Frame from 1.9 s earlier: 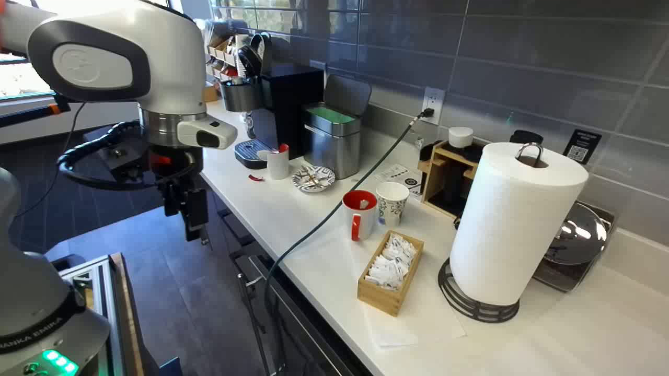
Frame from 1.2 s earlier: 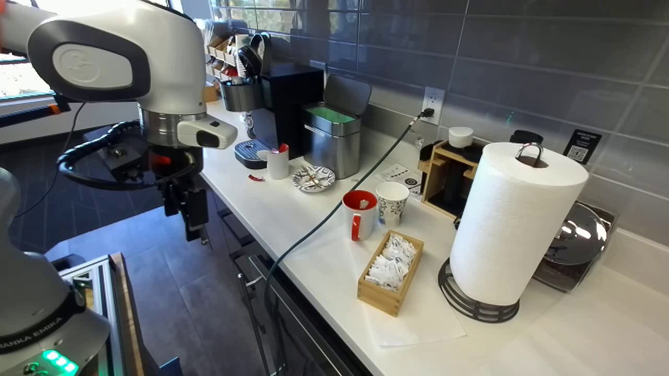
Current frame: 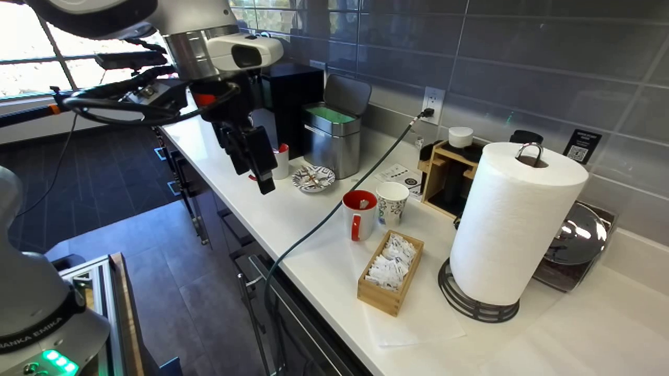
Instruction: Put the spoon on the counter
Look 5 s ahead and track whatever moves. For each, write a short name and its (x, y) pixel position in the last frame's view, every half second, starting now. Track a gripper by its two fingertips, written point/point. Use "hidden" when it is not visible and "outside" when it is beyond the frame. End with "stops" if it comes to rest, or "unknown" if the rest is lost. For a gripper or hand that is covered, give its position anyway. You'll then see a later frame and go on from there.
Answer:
metal spoon: (360, 217) (360, 217) (360, 217) (360, 217) (360, 217) (360, 217) (360, 217) (360, 217) (360, 217) (360, 214) (356, 197)
gripper: (269, 191)/(245, 174) (265, 195)/(249, 175) (282, 190)/(279, 169) (328, 198)/(319, 176) (336, 199)/(327, 177) (348, 213)/(340, 188) (361, 213)/(355, 191) (372, 215)/(369, 197) (365, 214)/(363, 203) (363, 203)/(363, 201) (359, 184)/(359, 183)

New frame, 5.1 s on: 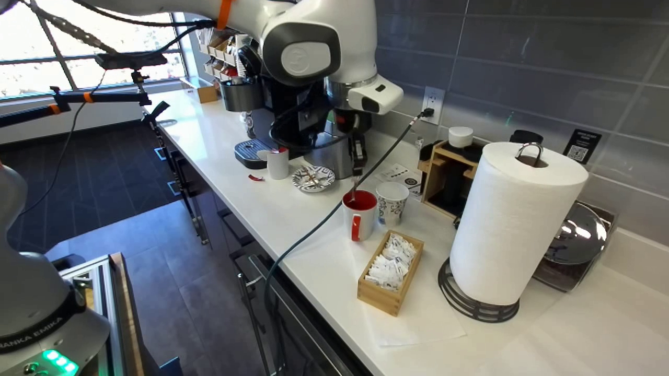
metal spoon: (354, 191) (354, 168) (318, 159) (278, 166) (255, 173) (247, 175) (248, 176) hidden hidden hidden hidden
gripper: (357, 175)/(357, 175) (355, 146)/(355, 145) (330, 129)/(330, 128) (281, 148)/(280, 148) (262, 156)/(261, 155) (261, 171)/(260, 170) (259, 169)/(258, 168) (266, 173)/(265, 172) (277, 175)/(276, 174) (284, 185)/(283, 183) (289, 203)/(284, 186)

